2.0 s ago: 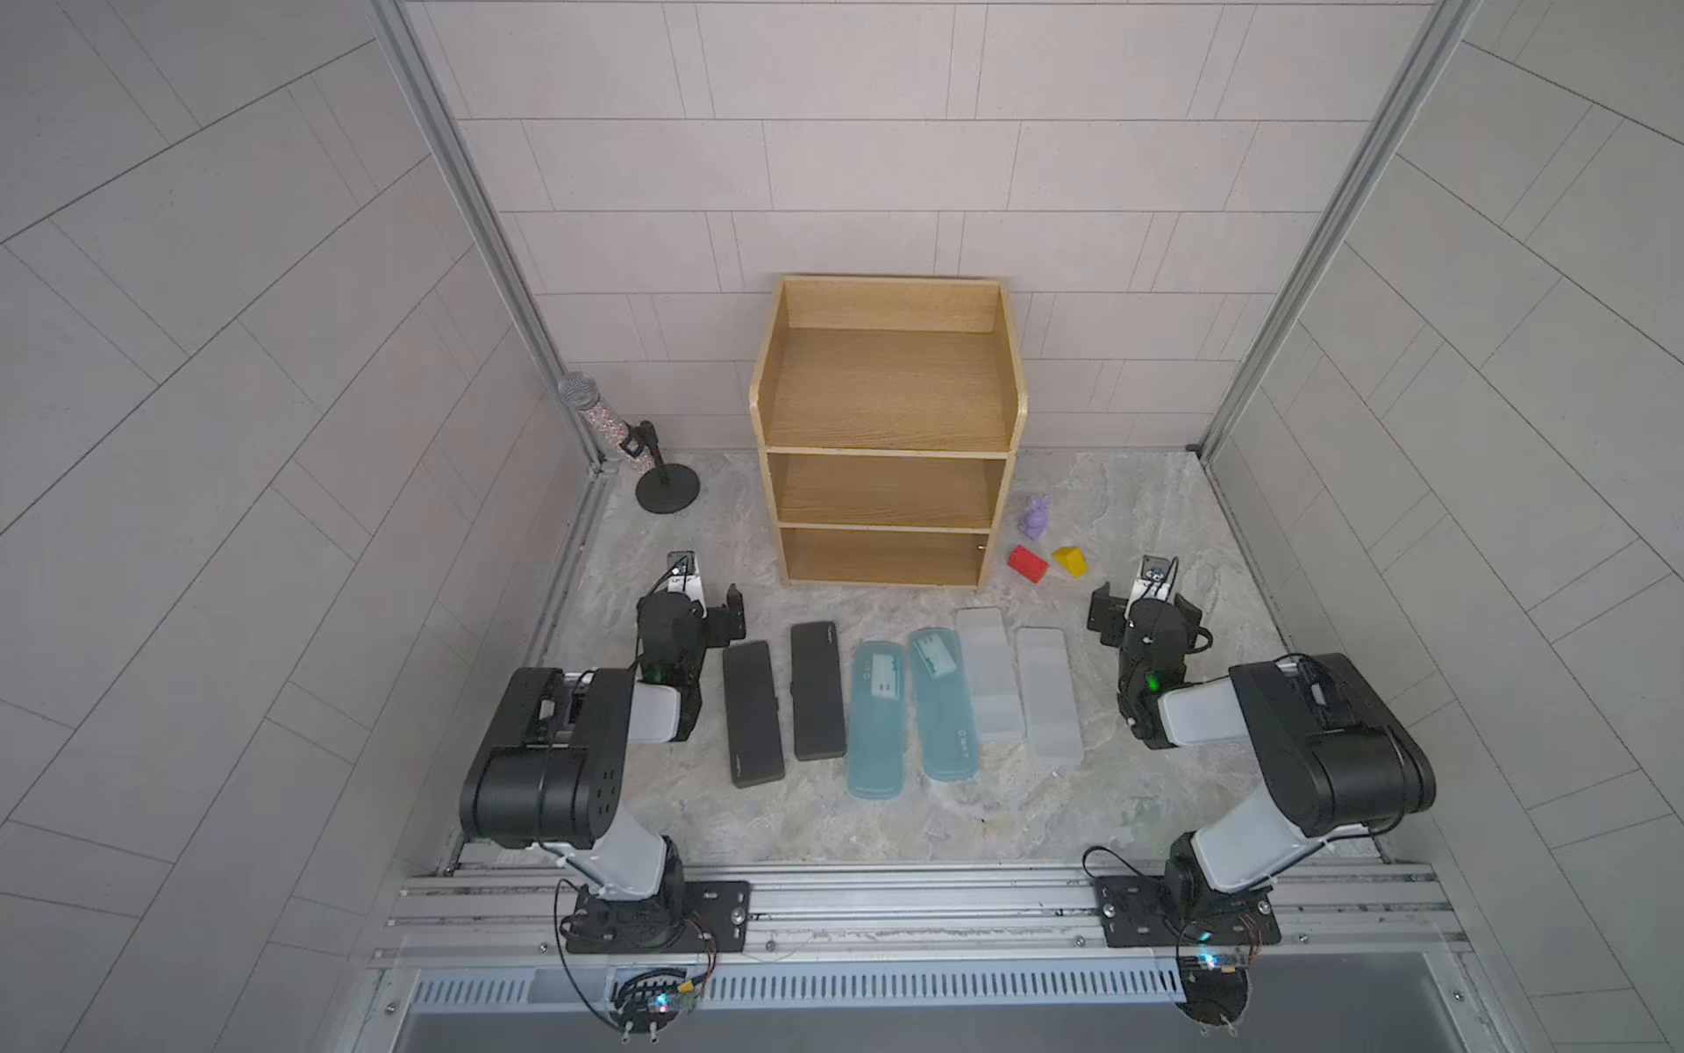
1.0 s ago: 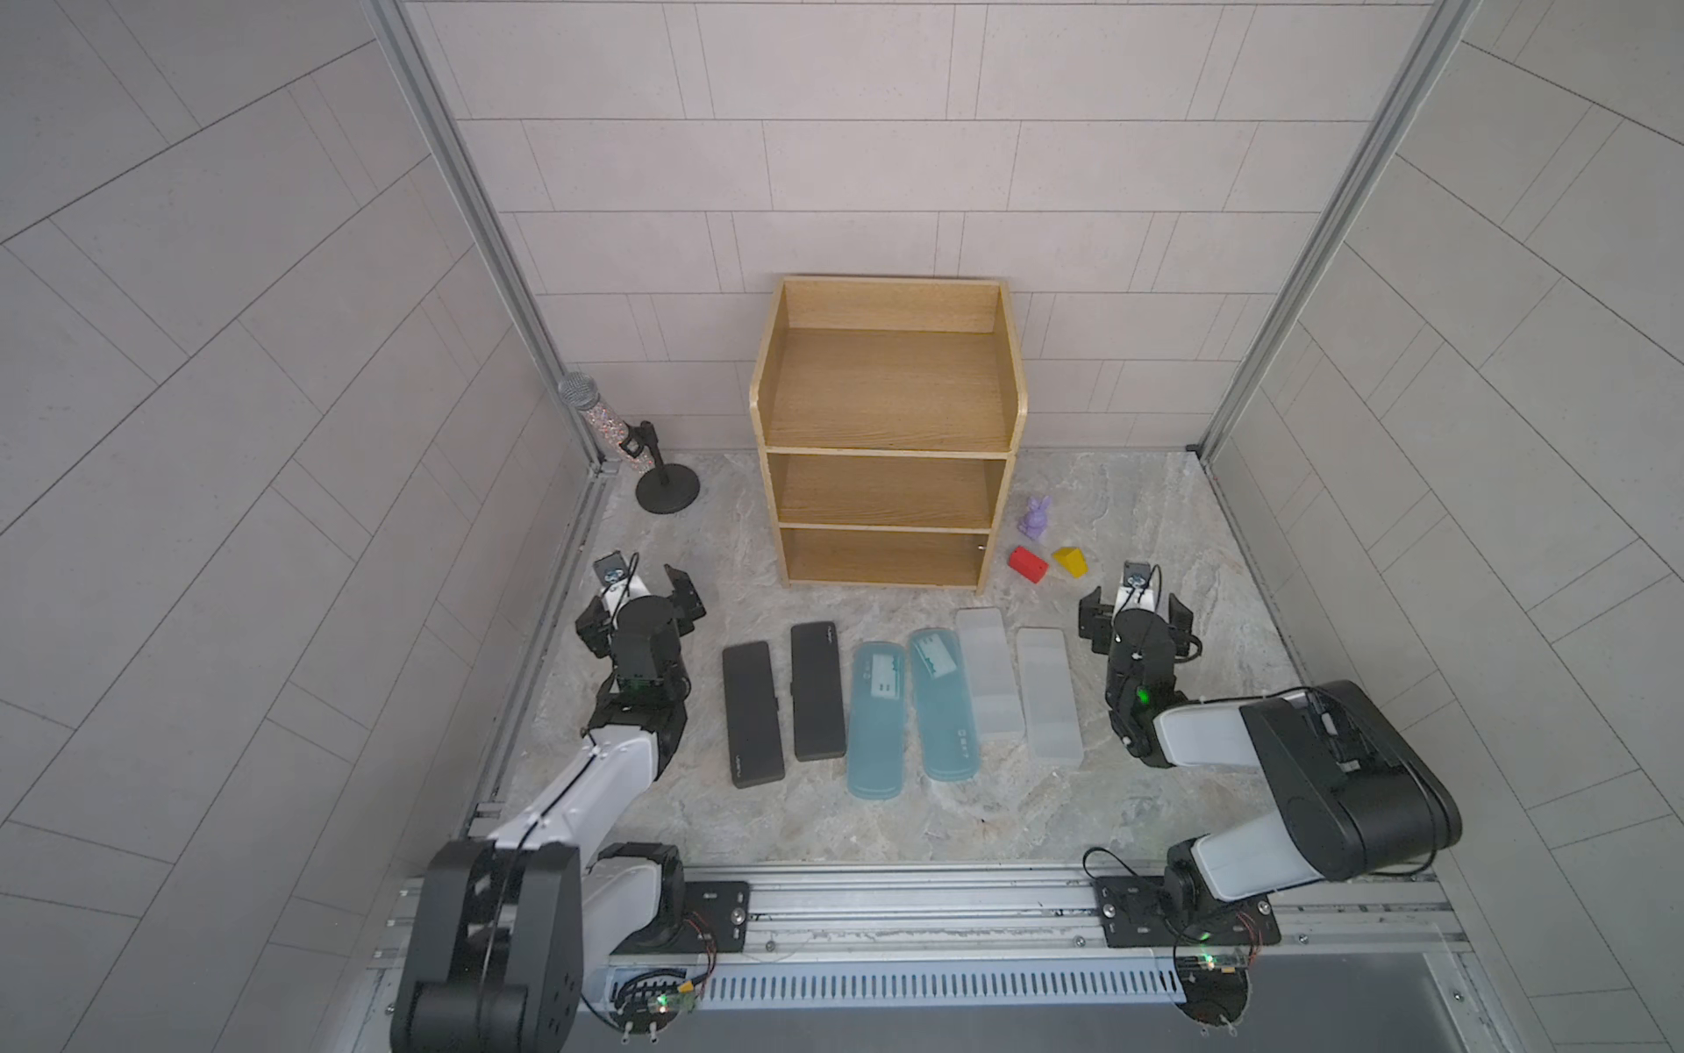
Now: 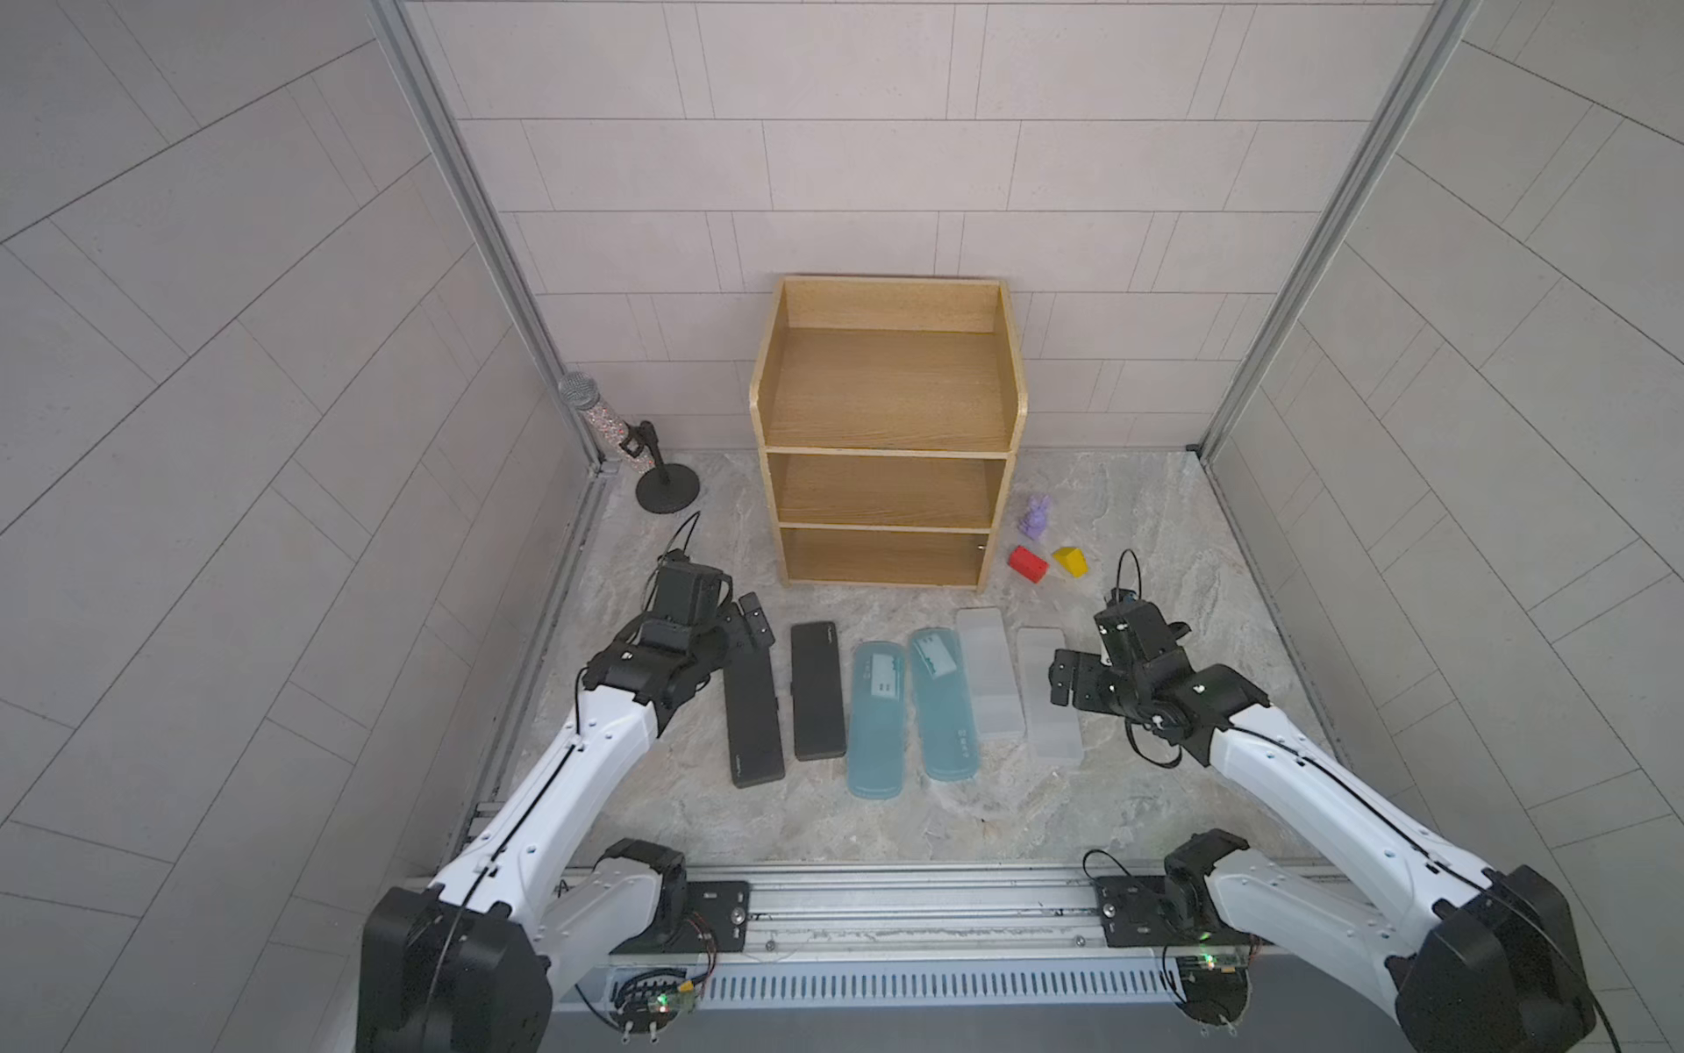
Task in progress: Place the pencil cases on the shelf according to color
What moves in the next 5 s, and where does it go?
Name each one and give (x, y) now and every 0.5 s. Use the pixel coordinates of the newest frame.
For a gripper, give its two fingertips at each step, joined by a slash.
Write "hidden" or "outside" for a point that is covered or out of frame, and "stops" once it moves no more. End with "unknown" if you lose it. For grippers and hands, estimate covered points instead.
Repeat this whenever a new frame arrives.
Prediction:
translucent white pencil case: (1047, 695) (1047, 695) (1047, 695) (1047, 695) (1047, 695) (1041, 684) (1025, 656) (1003, 598) (972, 492) (947, 402) (947, 370)
left gripper: (705, 621)/(755, 595) (721, 634)/(774, 613) (721, 637)/(774, 616) (724, 637)/(777, 616) (727, 637)/(780, 616) (730, 621)/(783, 601) (732, 582)/(785, 563) (733, 554)/(785, 535) (729, 543)/(780, 523) stops
right gripper: (1055, 655)/(1113, 663) (1037, 679)/(1092, 684) (1026, 690)/(1079, 692) (1029, 697)/(1079, 697) (1032, 704)/(1079, 702) (1029, 706)/(1075, 701) (1018, 699)/(1066, 689) (995, 650)/(1046, 639) (957, 539)/(1010, 531) (925, 442)/(981, 437) (922, 401)/(979, 398)

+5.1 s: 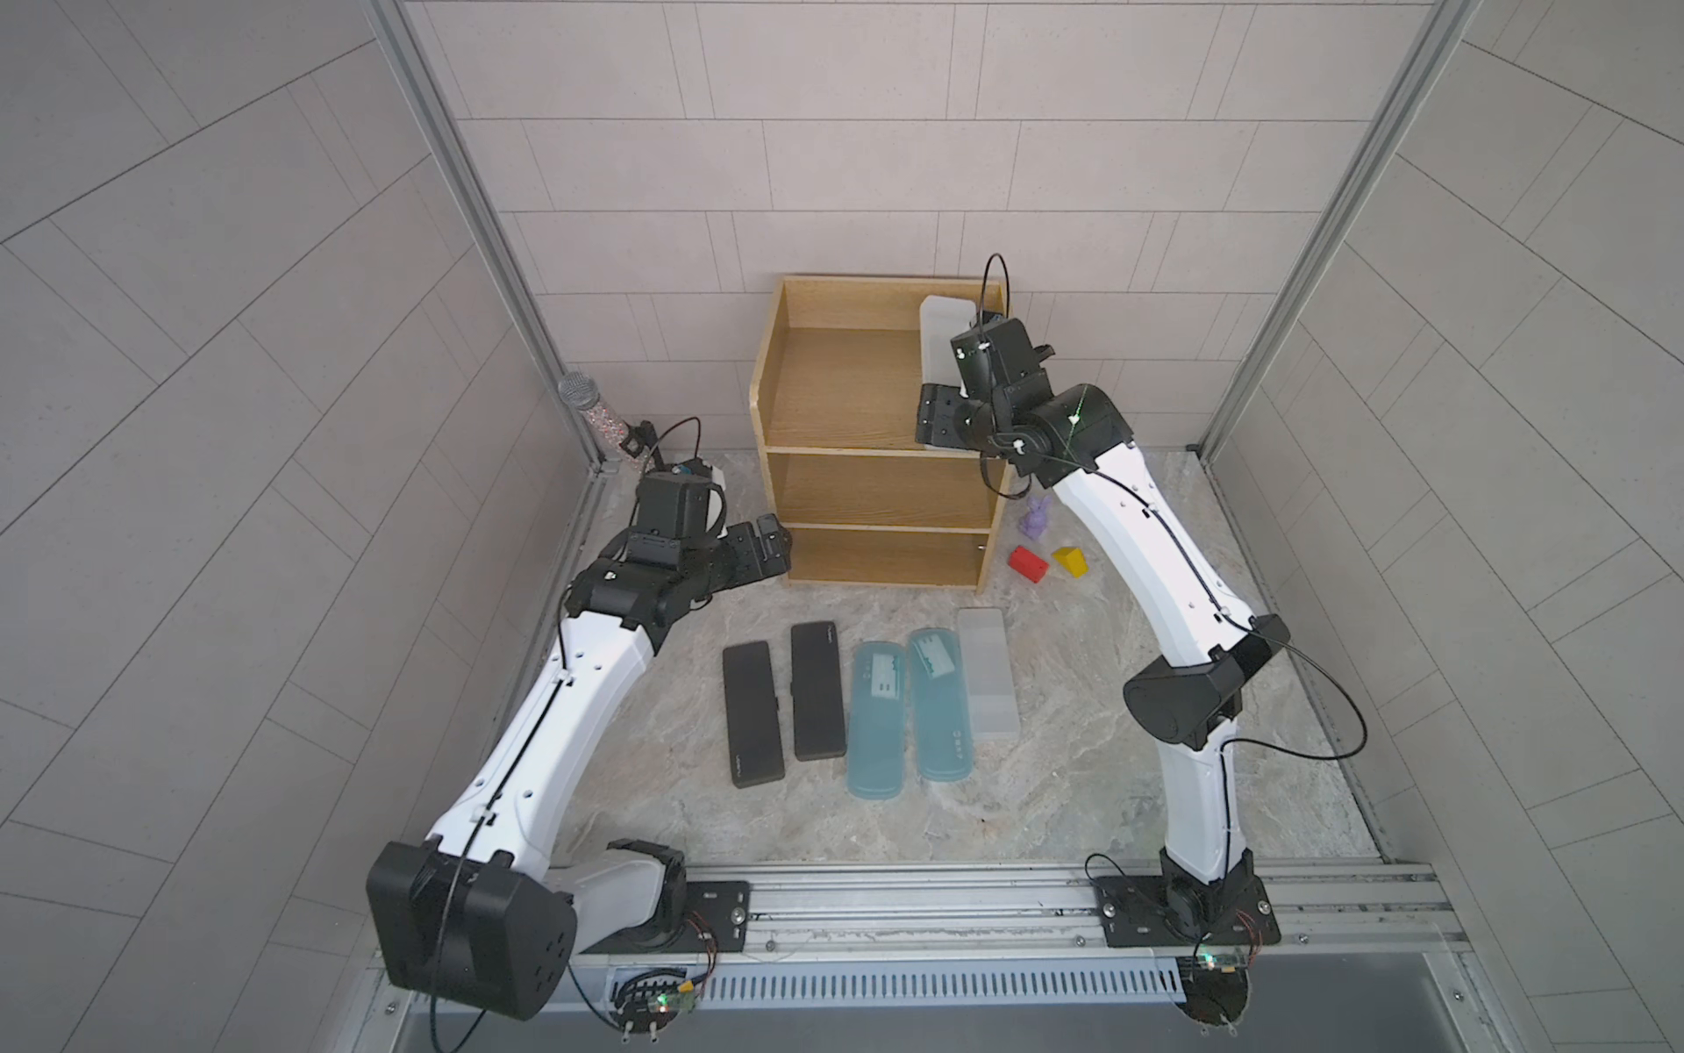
translucent white pencil case: (947, 363) (947, 405) stops
left gripper: (729, 537)/(779, 519) (729, 537)/(779, 519) (724, 584)/(774, 564) (721, 627)/(771, 605) (723, 648)/(773, 627) stops
right gripper: (921, 392)/(979, 390) (910, 395)/(981, 398) (969, 532)/(1039, 534) (1008, 649)/(1075, 648) (974, 675)/(1034, 672) (967, 680)/(1024, 677) (982, 682)/(1036, 678) (985, 688)/(1037, 681) (983, 697)/(1033, 688) (988, 707)/(1036, 696) (998, 722)/(1045, 709)

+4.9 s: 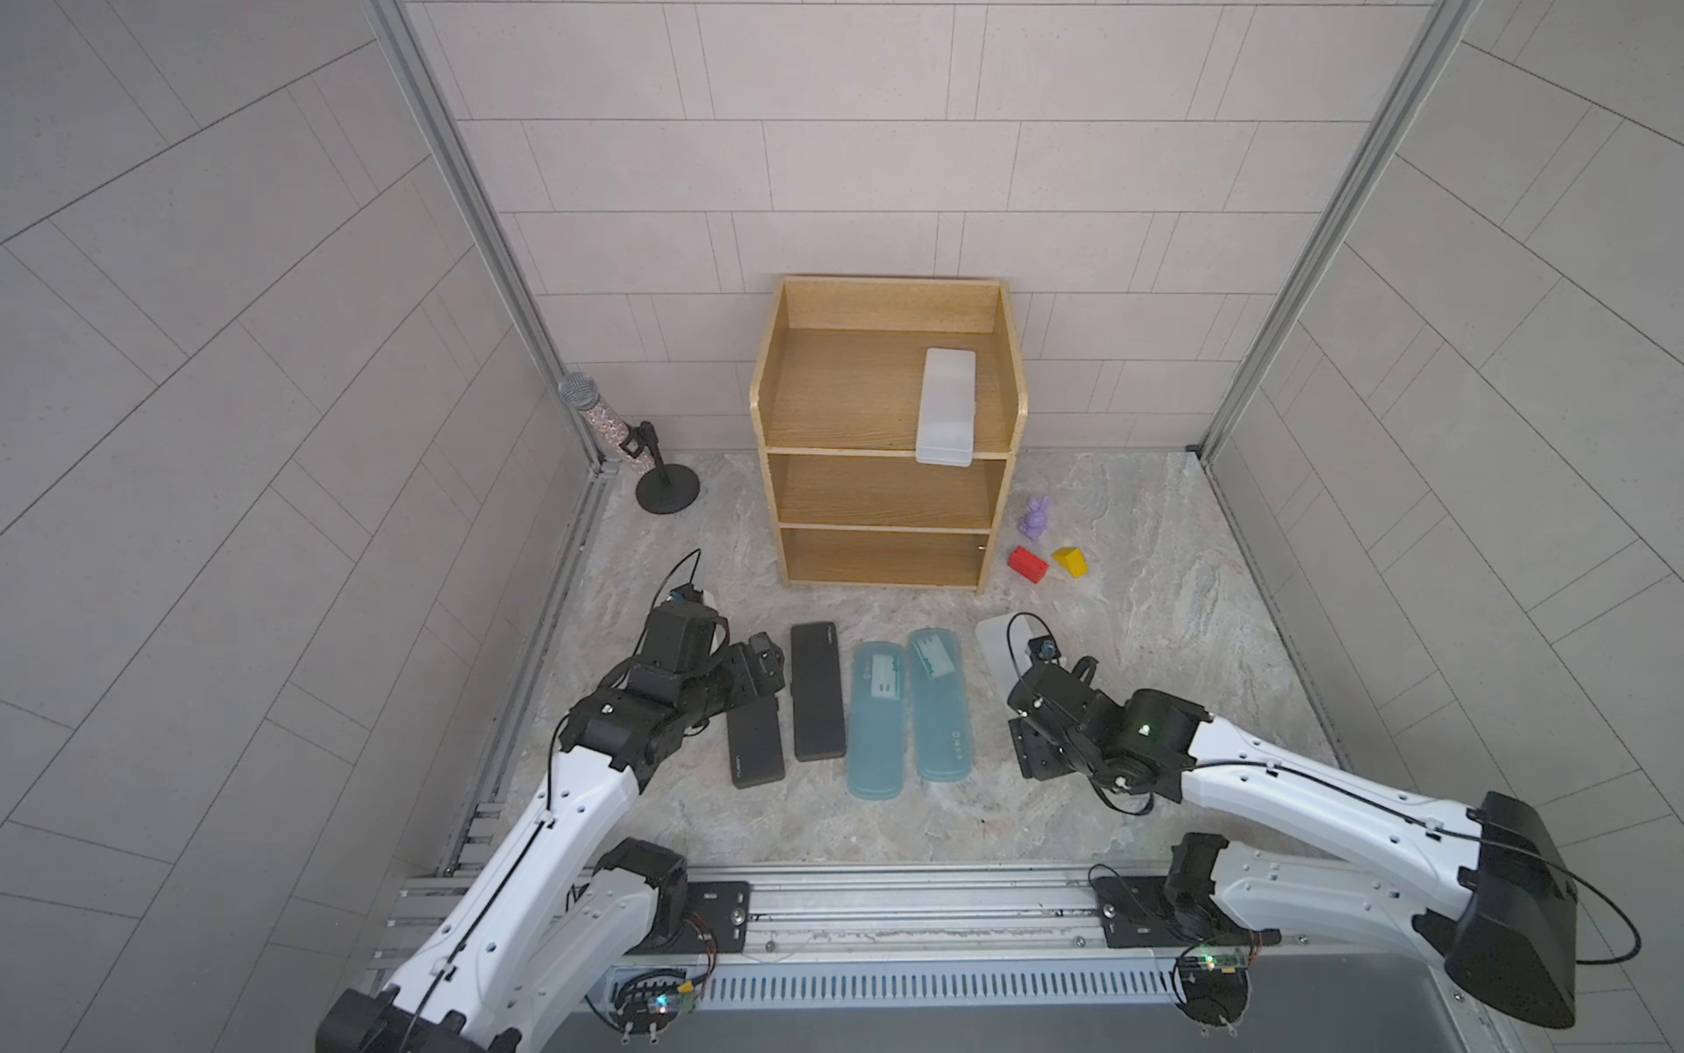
translucent white pencil case: (1016, 679) (971, 655) (929, 591) (887, 476) (845, 395) (874, 365) (865, 395) stops
left gripper: (721, 655)/(771, 634) (729, 590)/(779, 569) (709, 553)/(759, 532) (698, 545)/(746, 522) (700, 547)/(750, 526) (703, 548)/(753, 526) (703, 549)/(753, 528) (703, 558)/(753, 536) (730, 607)/(780, 589) (749, 660)/(794, 644) (759, 673)/(805, 657)
right gripper: (1005, 724)/(1052, 711) (968, 716)/(1016, 700) (924, 664)/(979, 646) (874, 545)/(930, 534) (824, 451)/(879, 445) (848, 407)/(903, 408) (836, 405)/(903, 407) (817, 415)/(890, 413) (924, 583)/(995, 580) (946, 718)/(1005, 713) (912, 731)/(973, 725)

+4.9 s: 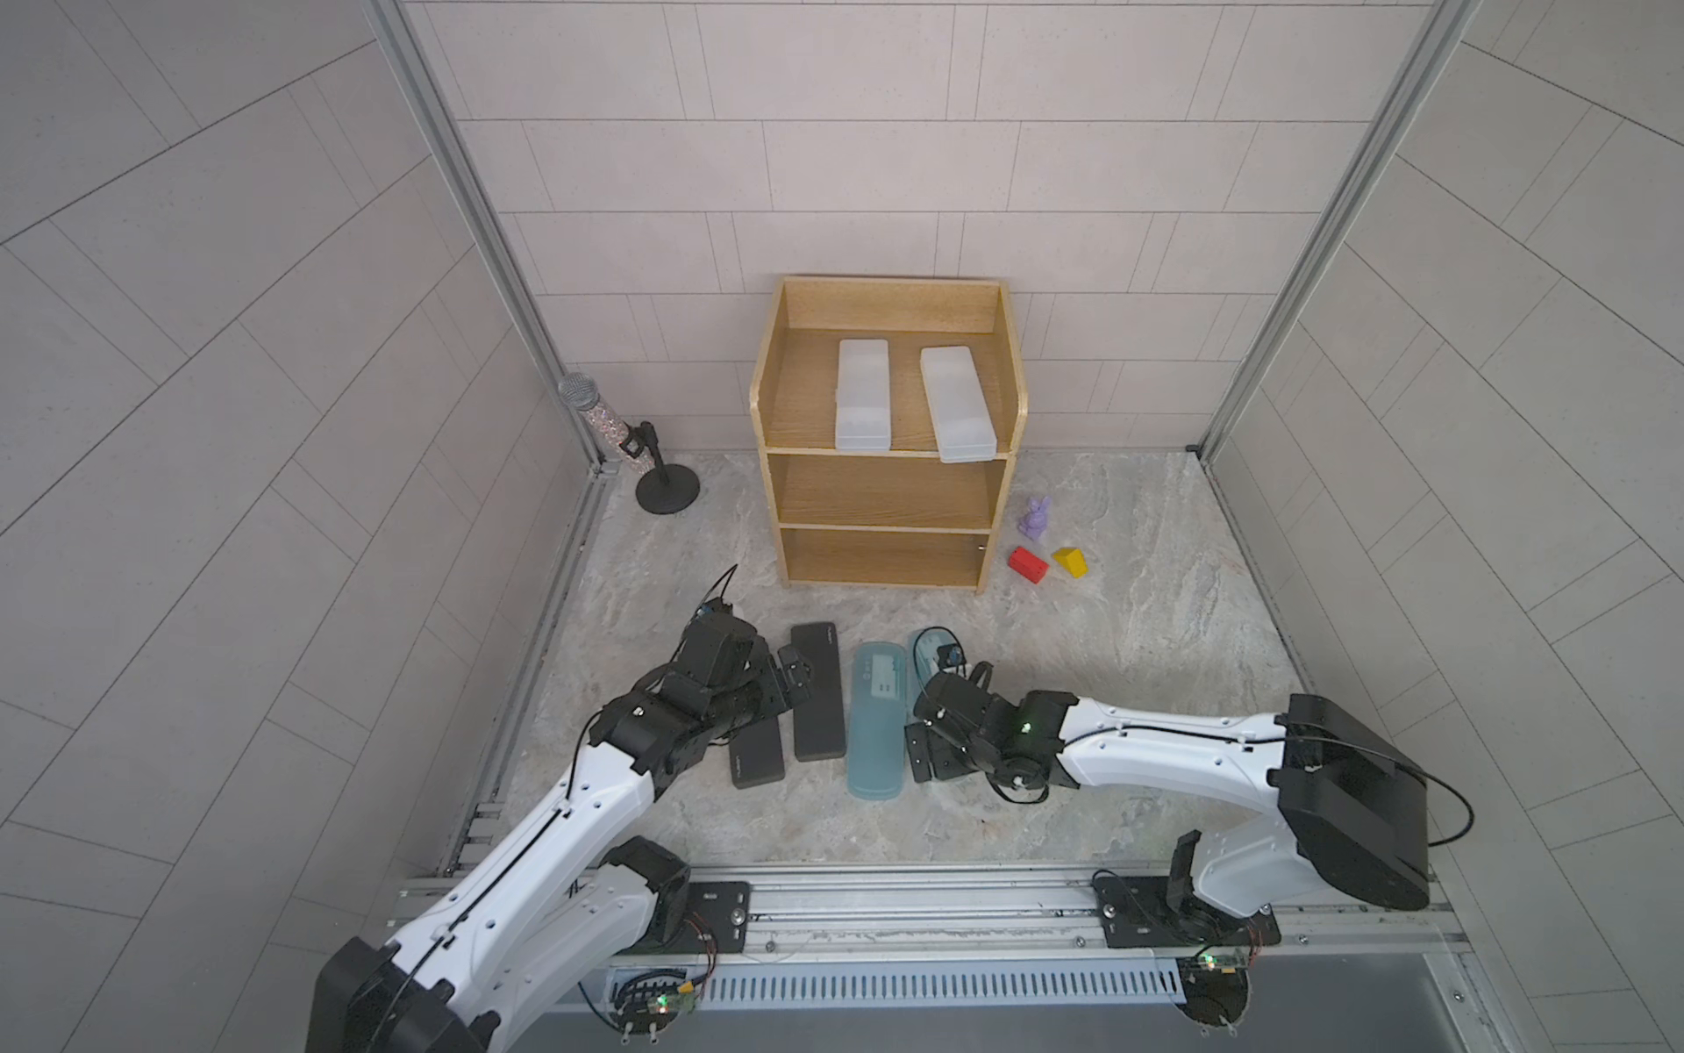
teal pencil case: (939, 703) (945, 703) (945, 703) (946, 710) (963, 678) (975, 586) (954, 527) (933, 498) stops
left gripper: (758, 671)/(803, 655) (766, 679)/(813, 663) (766, 682)/(813, 666) (766, 682)/(813, 666) (764, 680)/(812, 664) (765, 674)/(812, 656) (766, 660)/(813, 642) (765, 647)/(812, 629) stops
right gripper: (908, 729)/(971, 724) (926, 740)/(981, 729) (929, 742)/(981, 729) (929, 746)/(981, 736) (946, 729)/(1000, 720) (954, 642)/(1008, 637) (929, 569)/(982, 568) (907, 532)/(959, 532) (905, 524)/(959, 524) (912, 527)/(967, 527) (924, 562)/(978, 560)

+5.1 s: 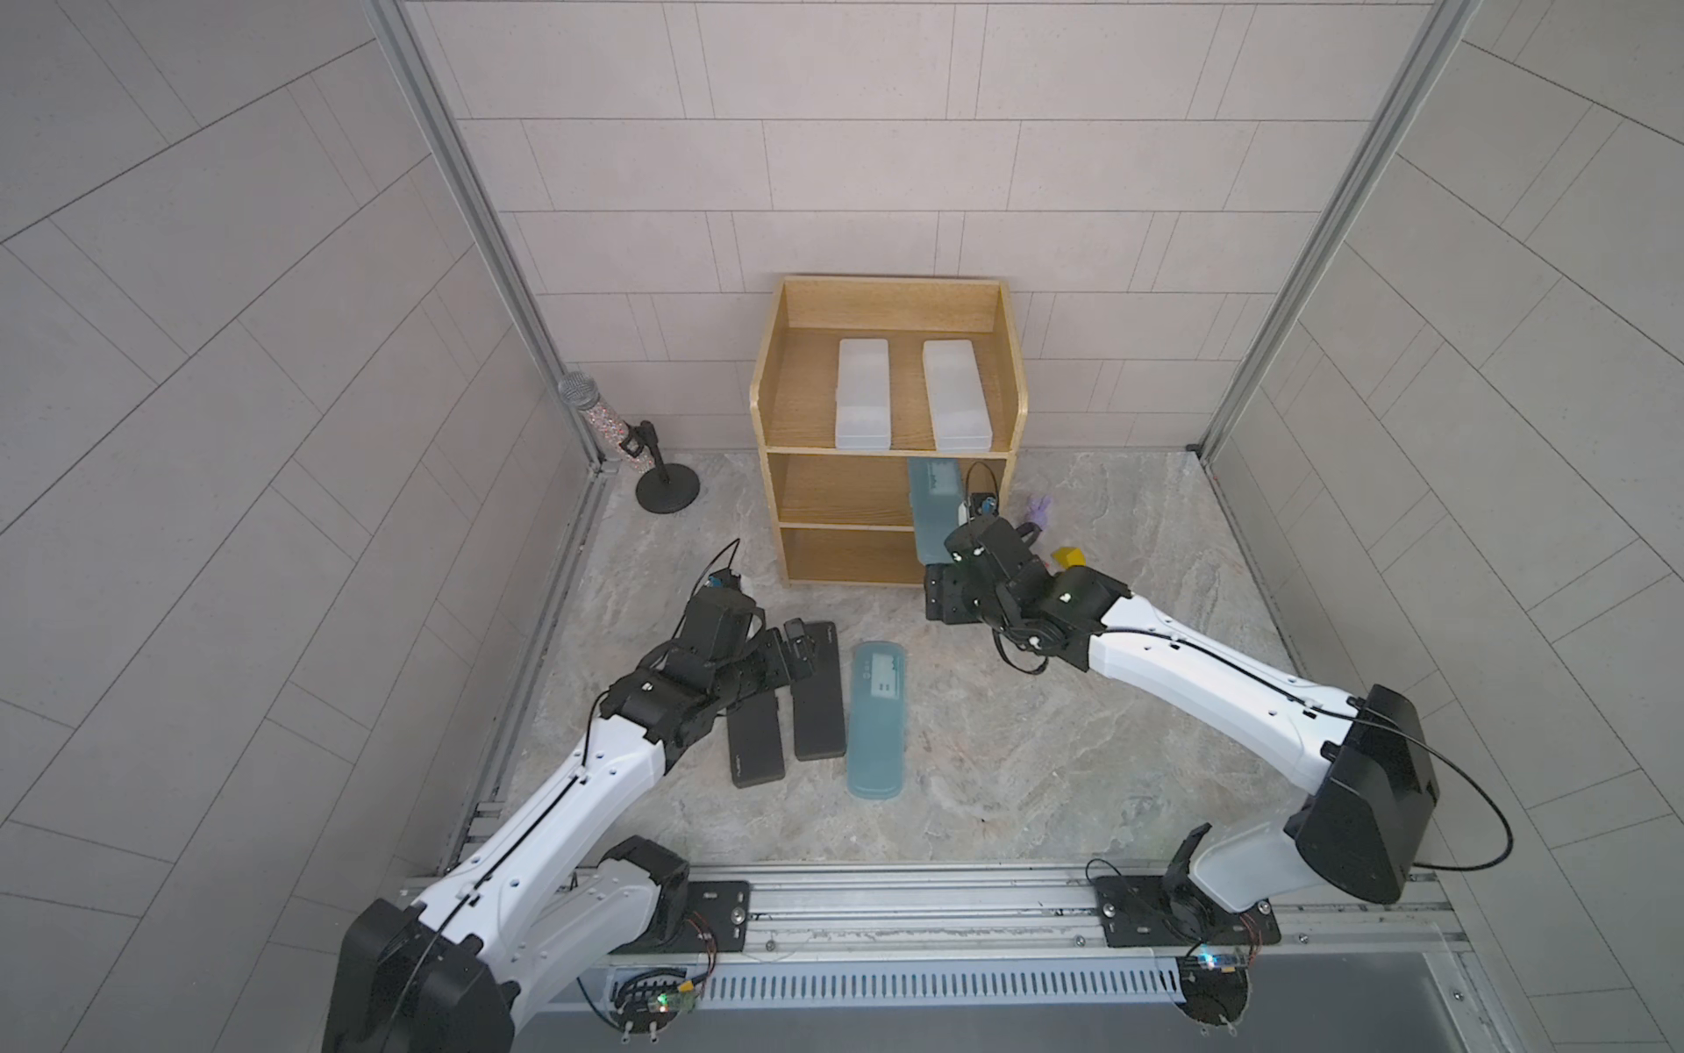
teal pencil case: (876, 719) (876, 719) (876, 719) (876, 719) (877, 719) (880, 721) (892, 723) (924, 724) stops
left gripper: (758, 640)/(805, 621) (763, 655)/(811, 640) (771, 669)/(818, 655) (850, 699)/(871, 671) (898, 734)/(901, 695) (906, 734)/(906, 699) (922, 734)/(922, 700) (931, 729)/(934, 692) (768, 684)/(813, 669) (755, 690)/(800, 674) (750, 692)/(797, 677)
right gripper: (926, 569)/(979, 566) (942, 569)/(963, 566) (931, 537)/(952, 534) (956, 592)/(979, 589) (999, 672)/(1028, 669) (1014, 696)/(1045, 694) (1020, 707)/(1054, 702) (1021, 708)/(1060, 703) (926, 740)/(979, 734) (887, 756)/(950, 756) (884, 763)/(950, 763)

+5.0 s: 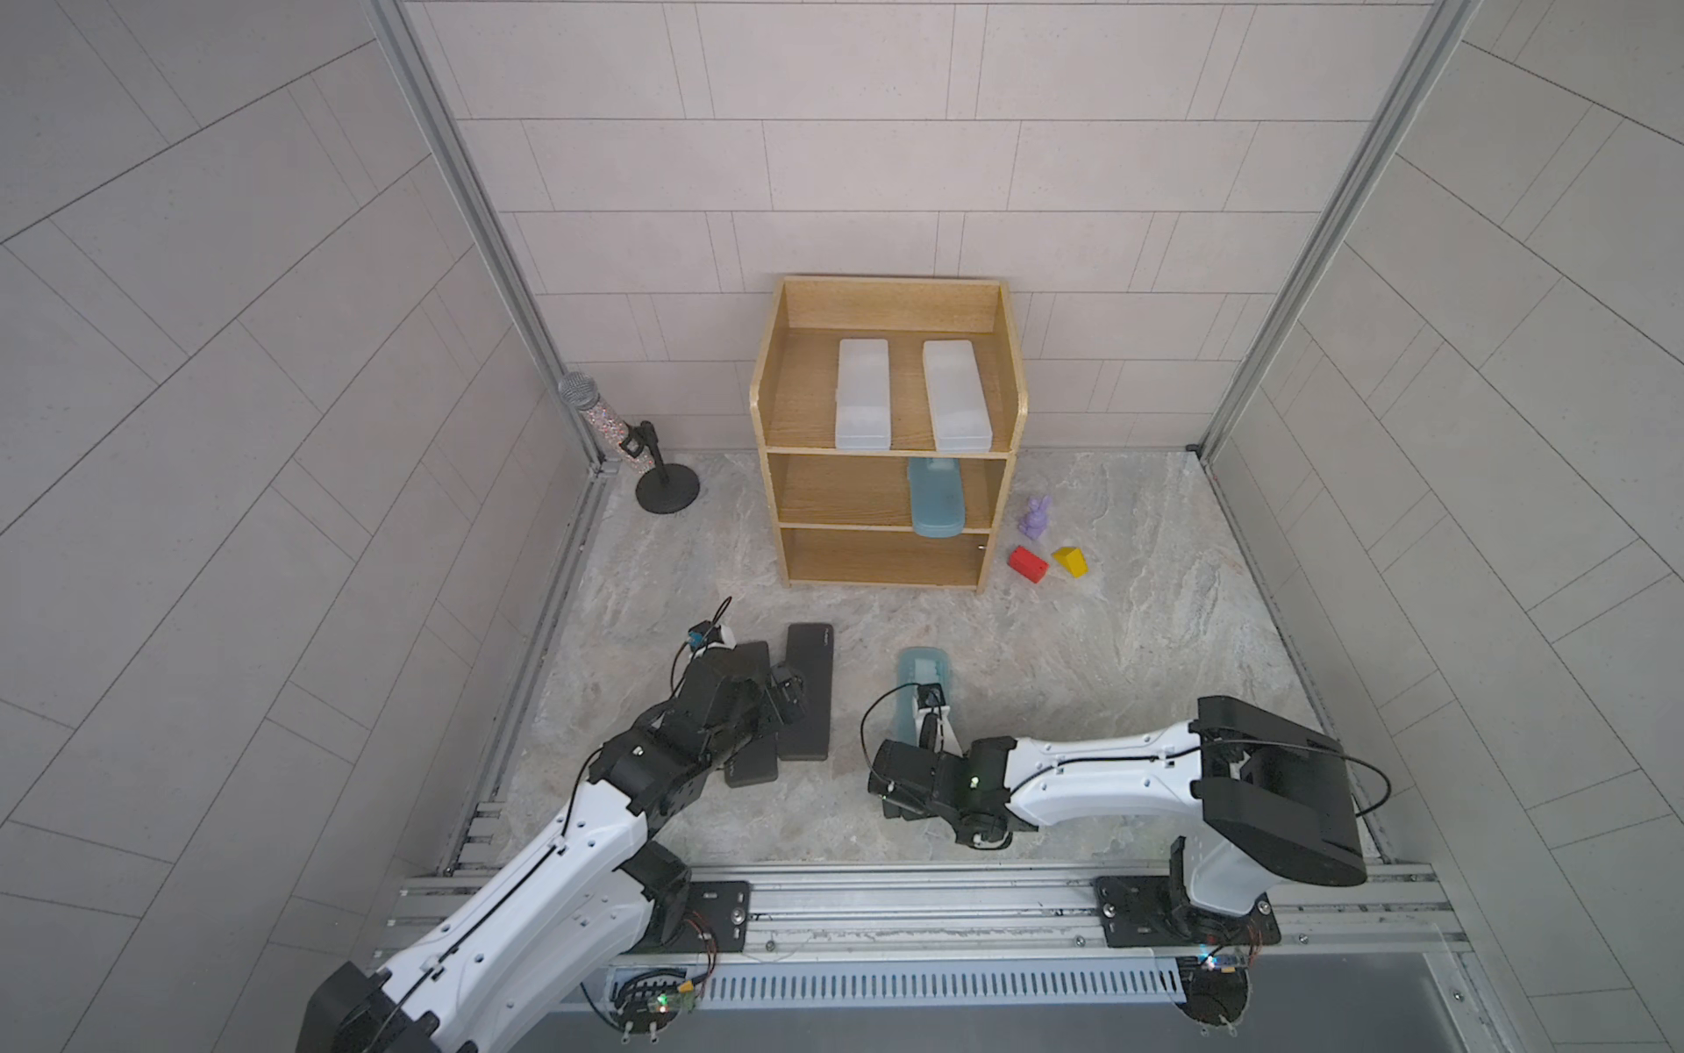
teal pencil case: (924, 724) (929, 727) (939, 697) (928, 627) (898, 557) (867, 511) (864, 490) (866, 490) (866, 492) (866, 490) (864, 477)
left gripper: (750, 692)/(797, 677) (750, 692)/(797, 677) (750, 690)/(797, 674) (753, 678)/(799, 660) (750, 662)/(796, 643) (739, 644)/(787, 625) (740, 639)/(790, 620) (742, 634)/(792, 616) (739, 634)/(789, 616) (742, 637)/(792, 619) (774, 646)/(819, 628)
right gripper: (884, 763)/(950, 763) (902, 771)/(958, 769) (919, 753)/(972, 746) (910, 685)/(964, 677) (879, 607)/(931, 601) (846, 550)/(896, 548) (840, 526)/(893, 526) (842, 526)/(900, 526) (884, 577)/(926, 574) (868, 561)/(892, 558) (868, 561)/(890, 556)

